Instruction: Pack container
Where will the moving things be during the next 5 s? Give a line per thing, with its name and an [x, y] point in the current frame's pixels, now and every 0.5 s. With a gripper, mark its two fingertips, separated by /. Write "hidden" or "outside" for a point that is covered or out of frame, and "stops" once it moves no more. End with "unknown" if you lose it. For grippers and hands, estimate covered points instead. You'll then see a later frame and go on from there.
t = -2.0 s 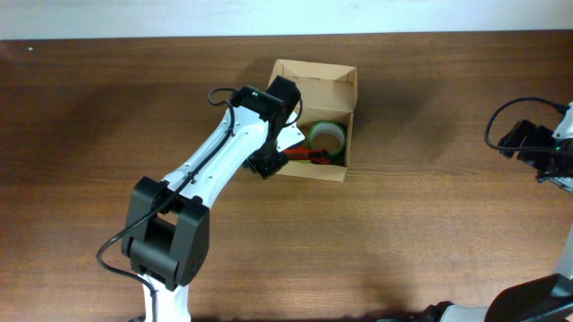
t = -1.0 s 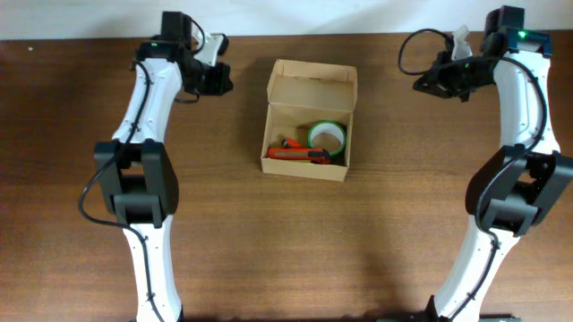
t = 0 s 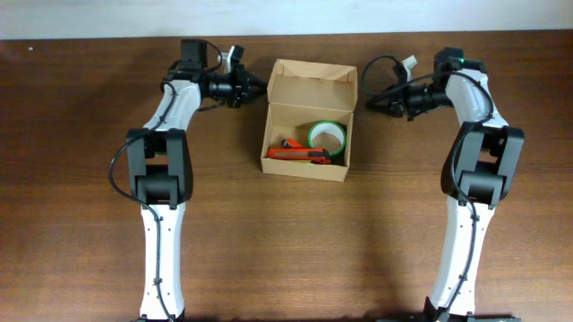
cardboard box with hinged lid: [310, 121] [311, 115] [312, 116] [306, 141] stops
robot's left gripper: [272, 86]/[272, 86] [281, 78]/[281, 78] [276, 73]/[276, 73] [277, 77]/[277, 77] [262, 78]/[262, 78] [250, 79]/[250, 79] [243, 94]/[243, 94] [264, 123]/[264, 123] [280, 140]/[280, 140] [280, 146]/[280, 146] [243, 88]/[243, 88]
robot's right gripper: [366, 104]/[366, 104] [348, 100]/[348, 100] [360, 73]/[360, 73] [343, 76]/[343, 76] [378, 65]/[378, 65] [380, 130]/[380, 130] [376, 129]/[376, 129] [359, 136]/[359, 136] [353, 146]/[353, 146] [353, 155]/[353, 155] [397, 113]/[397, 113]

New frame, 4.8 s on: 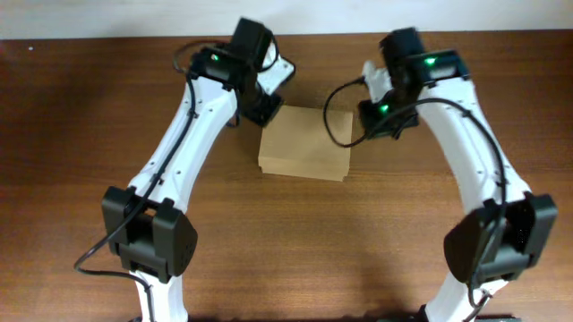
robot's left gripper: [266, 107]/[266, 107] [145, 81]/[146, 81] [119, 77]/[168, 85] [119, 77]/[168, 85] [119, 77]/[168, 85] [119, 77]/[168, 85] [119, 77]/[168, 85] [119, 77]/[168, 85] [119, 77]/[168, 85] [119, 77]/[168, 85] [108, 70]/[161, 78]
robot's right gripper: [369, 129]/[369, 129] [448, 110]/[448, 110] [433, 109]/[477, 114] [433, 109]/[477, 114] [457, 44]/[506, 52] [496, 90]/[560, 102] [462, 180]/[509, 191] [438, 179]/[478, 186] [423, 186]/[460, 195] stops

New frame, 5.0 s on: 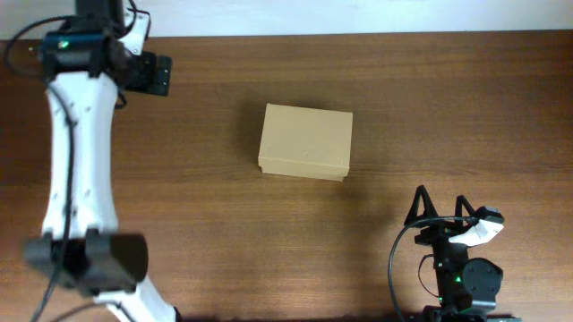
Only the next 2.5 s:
robot's left gripper: [108, 70]/[161, 78] [103, 149]/[166, 154] [148, 204]/[198, 211] [141, 196]/[193, 203] [137, 186]/[192, 192] [150, 194]/[200, 202]

